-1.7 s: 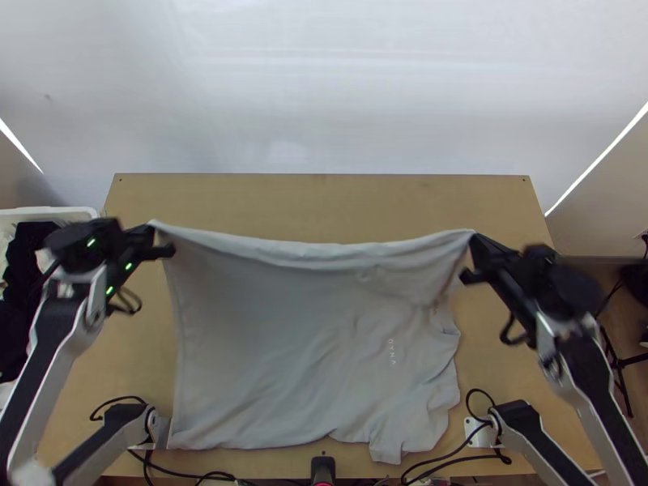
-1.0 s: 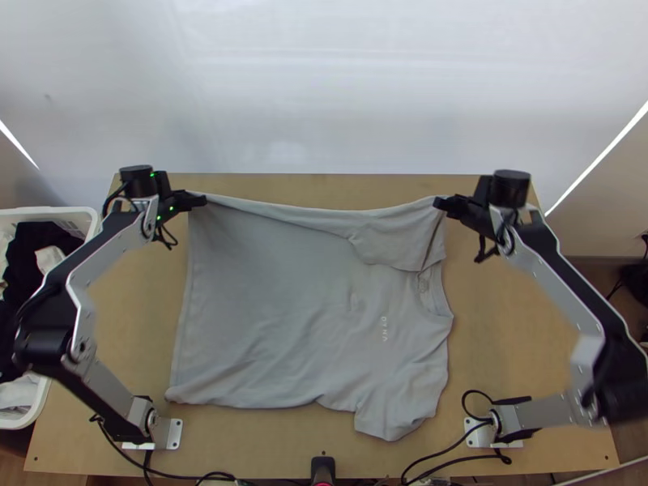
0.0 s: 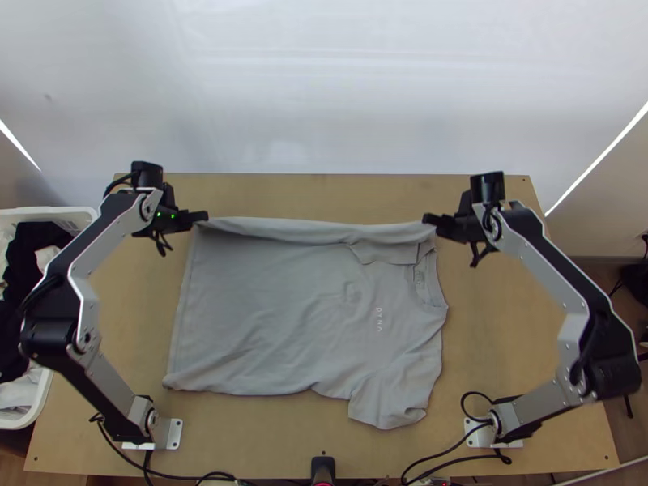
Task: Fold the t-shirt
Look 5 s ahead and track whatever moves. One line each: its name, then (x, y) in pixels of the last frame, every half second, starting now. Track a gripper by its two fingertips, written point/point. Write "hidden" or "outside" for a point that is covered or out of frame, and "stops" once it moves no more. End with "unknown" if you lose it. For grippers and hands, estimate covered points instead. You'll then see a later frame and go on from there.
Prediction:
grey t-shirt: (309, 312) (308, 317) (308, 323) stops
robot's left gripper: (191, 228)/(191, 228) (186, 251)/(186, 251) (174, 260)/(198, 259) (155, 267)/(188, 269) (156, 268)/(189, 269) (156, 264)/(190, 265) (155, 262)/(189, 264) (168, 326)/(196, 339) (157, 371)/(184, 387) (175, 380)/(181, 384) (177, 374)/(177, 374)
robot's right gripper: (437, 231)/(437, 231) (437, 271)/(437, 271) (429, 296)/(455, 305) (427, 341)/(461, 356) (426, 371)/(449, 382) (420, 374)/(442, 382) (426, 372)/(428, 373) (426, 358)/(426, 358) (425, 355)/(425, 355) (425, 353)/(425, 353) (425, 348)/(425, 348)

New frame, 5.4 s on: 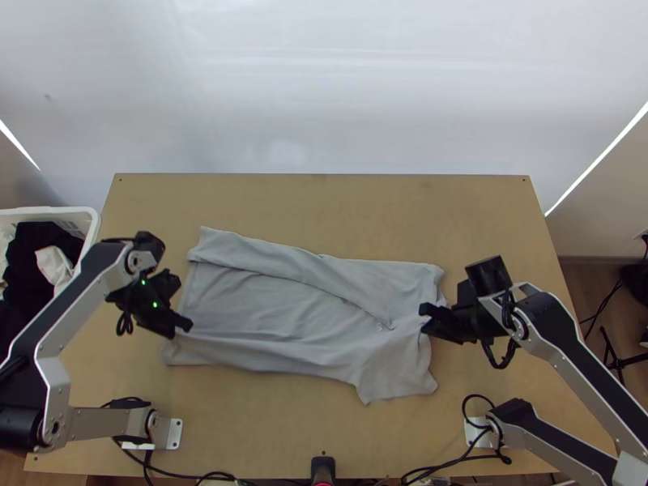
grey t-shirt: (306, 315) (305, 305) (305, 295) (305, 286) (308, 283) stops
robot's left gripper: (173, 341)/(173, 341) (170, 297)/(170, 297) (171, 267)/(171, 267) (186, 245)/(186, 245) (205, 243)/(205, 243) (208, 242)/(208, 242) (186, 222)/(215, 218) (163, 250)/(188, 238) (164, 263)/(188, 254) (185, 273)/(210, 268) (216, 277)/(220, 277)
robot's right gripper: (421, 332)/(421, 332) (423, 304)/(423, 304) (422, 286)/(422, 286) (426, 279)/(426, 279) (433, 274)/(433, 274) (424, 261)/(432, 267) (394, 224)/(423, 238) (340, 241)/(366, 260) (329, 251)/(355, 270) (331, 250)/(357, 269) (336, 245)/(360, 266)

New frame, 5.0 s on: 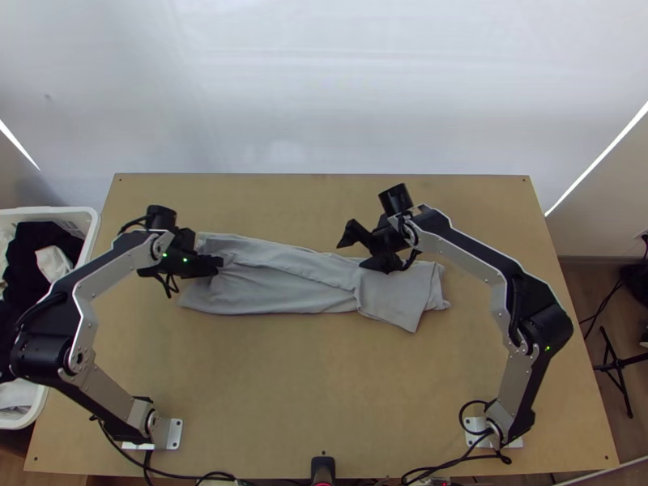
grey t-shirt: (311, 281) (250, 266) (265, 273) (280, 279) (292, 280) (295, 277) stops
robot's left gripper: (216, 277)/(220, 277) (151, 234)/(152, 234) (190, 238)/(191, 238) (297, 282)/(297, 282) (328, 273)/(329, 273) (333, 235)/(365, 247) (272, 200)/(305, 204) (245, 194)/(278, 194) (227, 193)/(260, 191) stops
robot's right gripper: (336, 245)/(360, 266) (360, 224)/(382, 247) (385, 225)/(406, 250) (396, 225)/(416, 251) (400, 229)/(420, 256) (384, 247)/(407, 271) (332, 268)/(360, 283) (305, 264)/(334, 278) (325, 229)/(354, 239) (343, 256)/(370, 269) (337, 259)/(359, 276)

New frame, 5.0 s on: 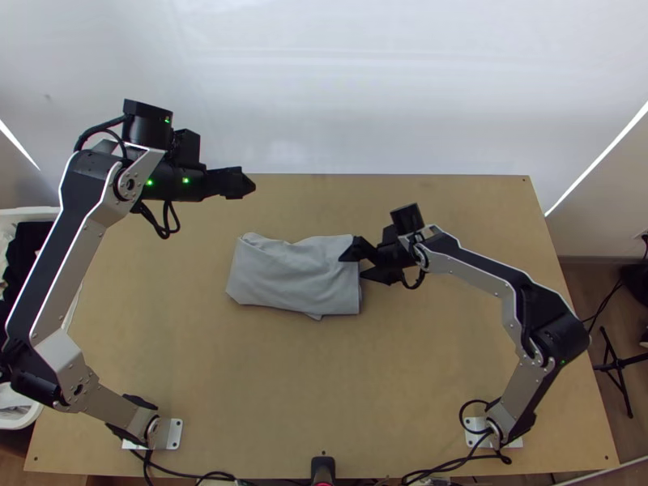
grey t-shirt: (296, 275) (296, 275) (321, 264) (386, 242) (447, 237) (486, 246) (483, 244) (485, 248) stops
robot's left gripper: (228, 192)/(261, 191) (231, 188)/(264, 185) (225, 184)/(258, 181) (224, 178)/(257, 175) (221, 171)/(254, 168) (222, 170)/(255, 166) (221, 169)/(253, 166) (216, 167)/(248, 163) (209, 165)/(242, 160) (107, 119)/(151, 114) (3, 206)/(63, 199)
robot's right gripper: (337, 259)/(359, 276) (318, 264)/(340, 279) (349, 261)/(350, 262) (425, 235)/(426, 236) (492, 245)/(492, 247) (520, 253)/(522, 259) (515, 212)/(533, 237) (512, 201)/(531, 229) (529, 220)/(556, 249) (490, 190)/(521, 208) (568, 210)/(628, 206)

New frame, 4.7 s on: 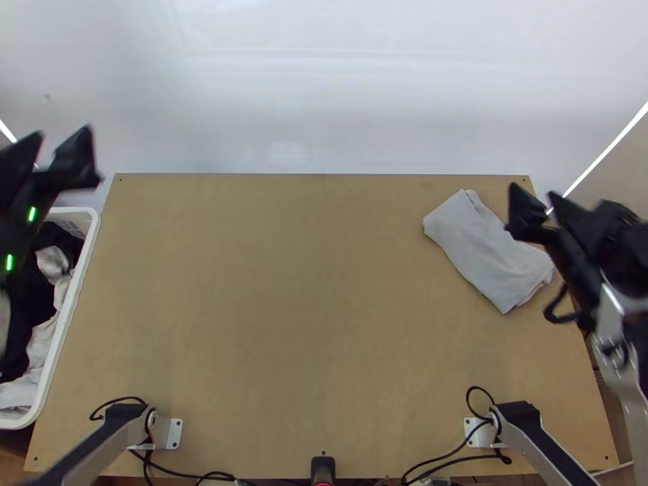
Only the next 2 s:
robot's left gripper: (49, 131)/(101, 126) (8, 254)/(70, 248) (73, 279)/(122, 273) (123, 291)/(163, 290) (127, 294)/(166, 293)
robot's right gripper: (506, 181)/(547, 191) (580, 263)/(646, 255) (499, 277)/(549, 271) (479, 288)/(521, 288) (482, 290)/(523, 292)

